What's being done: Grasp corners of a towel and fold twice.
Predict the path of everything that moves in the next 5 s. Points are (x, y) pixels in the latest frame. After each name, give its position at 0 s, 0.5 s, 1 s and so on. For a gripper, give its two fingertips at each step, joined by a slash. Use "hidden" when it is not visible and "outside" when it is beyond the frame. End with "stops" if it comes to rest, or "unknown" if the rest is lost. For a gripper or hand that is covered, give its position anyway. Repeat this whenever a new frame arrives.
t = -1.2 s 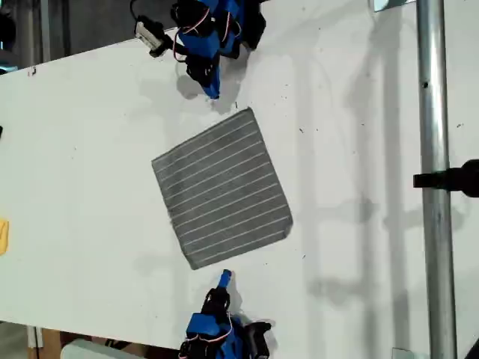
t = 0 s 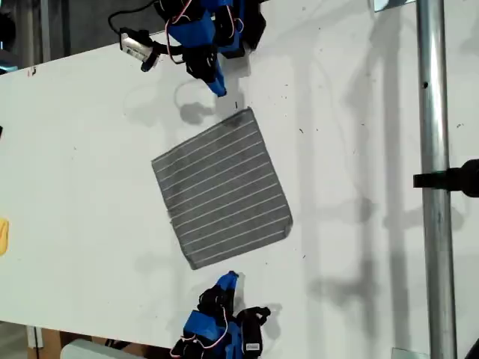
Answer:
gray striped towel: (222, 190) (222, 190) (222, 190) (222, 190) (222, 191) (222, 192) (221, 192) (220, 192) (224, 190) (229, 186) (213, 193)
robot's left gripper: (232, 270)/(232, 270) (253, 248)/(253, 248) (258, 243)/(258, 243) (260, 239)/(260, 239) (260, 240)/(260, 240) (261, 239)/(259, 250) (277, 219)/(269, 233) (285, 218)/(284, 221) (287, 221)/(287, 221) (267, 237)/(267, 238) (209, 235)/(209, 236)
robot's right gripper: (222, 89)/(222, 89) (223, 88)/(223, 88) (233, 91)/(239, 113) (236, 100)/(244, 120) (240, 117)/(242, 122) (240, 117)/(240, 118) (240, 117)/(240, 118) (240, 117)/(240, 118) (250, 111)/(251, 112) (239, 120)/(239, 120) (178, 142)/(179, 142)

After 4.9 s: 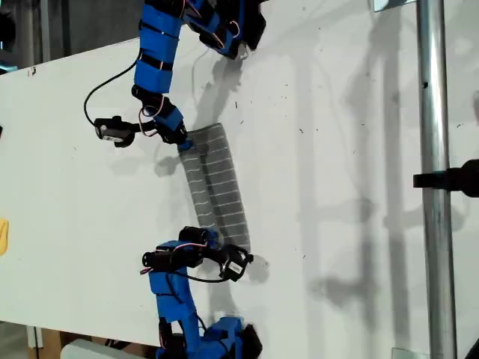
gray striped towel: (214, 192) (207, 195) (212, 193) (213, 192) (214, 192) (213, 192) (213, 192) (214, 195) (223, 168) (230, 161) (236, 163)
robot's left gripper: (216, 235)/(216, 236) (209, 240)/(209, 241) (227, 237)/(227, 238) (234, 236)/(234, 237) (231, 252)/(225, 273) (226, 275)/(227, 284) (236, 273)/(236, 273) stops
robot's right gripper: (185, 139)/(185, 139) (180, 145)/(181, 145) (200, 136)/(200, 136) (200, 129)/(200, 129) (194, 113)/(201, 139) (205, 79)/(200, 110) (209, 85)/(201, 115) (204, 129)/(200, 156) (206, 124)/(206, 125) (211, 100)/(211, 101) (221, 173)/(219, 187)

